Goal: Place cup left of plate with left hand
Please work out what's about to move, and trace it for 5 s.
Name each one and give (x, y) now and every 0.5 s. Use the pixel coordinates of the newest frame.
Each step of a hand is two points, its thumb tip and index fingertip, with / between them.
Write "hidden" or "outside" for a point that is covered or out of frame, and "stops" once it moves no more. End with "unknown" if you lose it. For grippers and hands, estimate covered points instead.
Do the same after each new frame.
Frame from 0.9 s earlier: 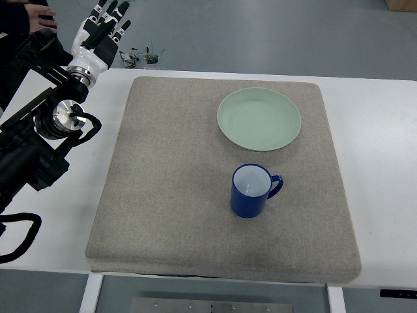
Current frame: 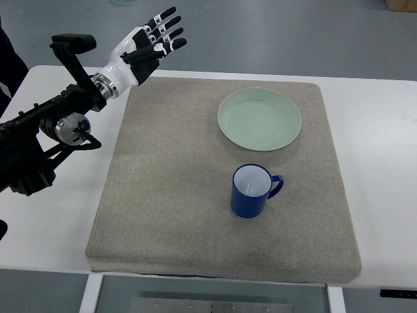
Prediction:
blue mug with white interior: (253, 190) (253, 190) (253, 190) (253, 190) (253, 190) (253, 190) (253, 190) (254, 190) (256, 188) (256, 179) (251, 151)
black and white robot hand: (186, 42)/(175, 8) (185, 112)/(196, 68) (204, 159)/(225, 113) (218, 187)/(243, 142) (230, 200)/(257, 156) (239, 204)/(266, 160) (247, 207)/(274, 163) (253, 209)/(279, 165) (257, 204)/(274, 167) (260, 194)/(269, 159) (258, 164)/(262, 130)

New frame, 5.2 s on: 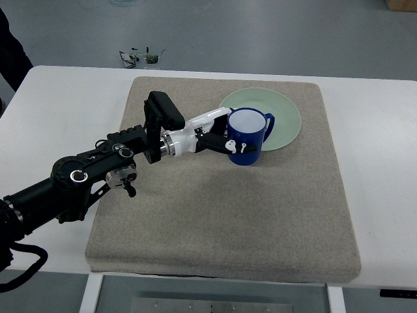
blue mug with white interior: (248, 136) (198, 94) (163, 88) (159, 95) (154, 103) (151, 107) stops
black and white robot hand: (257, 148)/(258, 115) (211, 103)/(202, 74) (178, 97)/(163, 67) (174, 101)/(162, 71) (169, 105)/(161, 75) (166, 102)/(159, 70) (163, 83)/(152, 43) (159, 63)/(145, 16) (128, 10)/(102, 2) (134, 2)/(112, 1) (138, 2)/(119, 2)

